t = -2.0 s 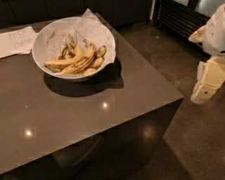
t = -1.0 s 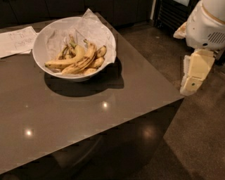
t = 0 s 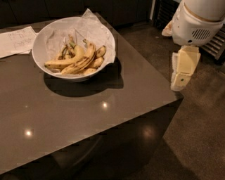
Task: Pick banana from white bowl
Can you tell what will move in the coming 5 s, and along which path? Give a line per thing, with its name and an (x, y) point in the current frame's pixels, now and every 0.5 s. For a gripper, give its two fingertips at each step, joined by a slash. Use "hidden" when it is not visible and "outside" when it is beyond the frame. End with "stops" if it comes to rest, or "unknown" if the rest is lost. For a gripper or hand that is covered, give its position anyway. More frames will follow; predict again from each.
robot gripper: (176, 89)/(164, 34) (162, 75)/(150, 24) (148, 63)/(133, 14) (147, 60)/(131, 12) (136, 51)/(117, 5) (125, 45)/(106, 3) (114, 42)/(97, 10) (107, 45)/(95, 23) (103, 51)/(91, 31) (100, 56)/(88, 37) (99, 57)/(86, 40)

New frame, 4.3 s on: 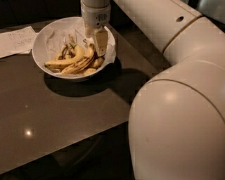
brown-spotted banana: (83, 62) (83, 62) (82, 62) (82, 62) (82, 63) (82, 62) (82, 62) (81, 61) (84, 59) (84, 59) (84, 56)
yellow banana with green stem: (70, 60) (70, 60) (70, 60) (70, 60) (70, 60) (70, 60) (70, 60) (70, 59) (73, 58) stops
robot gripper: (101, 55)/(89, 36) (99, 57)/(87, 39) (97, 58)/(85, 42) (96, 60)/(84, 45) (97, 62)/(84, 48) (98, 63)/(85, 48) (97, 62)/(86, 49) (96, 60)/(87, 50) (98, 58)/(91, 49) (99, 58)/(92, 49) (98, 53)/(92, 45)

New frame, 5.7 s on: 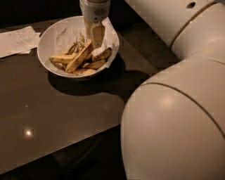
brown-spotted banana: (83, 52) (85, 46) (85, 42) (82, 39) (80, 34) (80, 32) (78, 20) (73, 9) (73, 5) (82, 13) (84, 15)
yellow banana with green stem: (74, 57) (75, 53) (75, 51) (75, 49) (75, 46) (75, 44) (76, 37) (71, 53) (70, 59) stops
robot gripper: (97, 47)/(91, 39) (99, 40)/(93, 31) (99, 37)/(93, 28) (96, 32)/(90, 23) (92, 24)/(87, 15) (92, 22)/(87, 13) (89, 10)/(84, 1) (83, 2)/(78, 0) (83, 0)/(78, 0) (90, 2)/(85, 0) (91, 5)/(87, 0)

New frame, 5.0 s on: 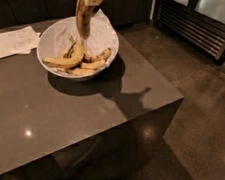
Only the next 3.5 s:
brown-spotted banana: (84, 15) (96, 19) (97, 21) (97, 21) (97, 21) (97, 21) (97, 21) (98, 30)
robot gripper: (91, 5)/(87, 0) (104, 12)/(99, 3) (104, 14)/(99, 5) (104, 14)/(99, 5) (104, 14)/(99, 5) (104, 14)/(99, 5) (104, 14)/(99, 5) (106, 26)/(102, 16)

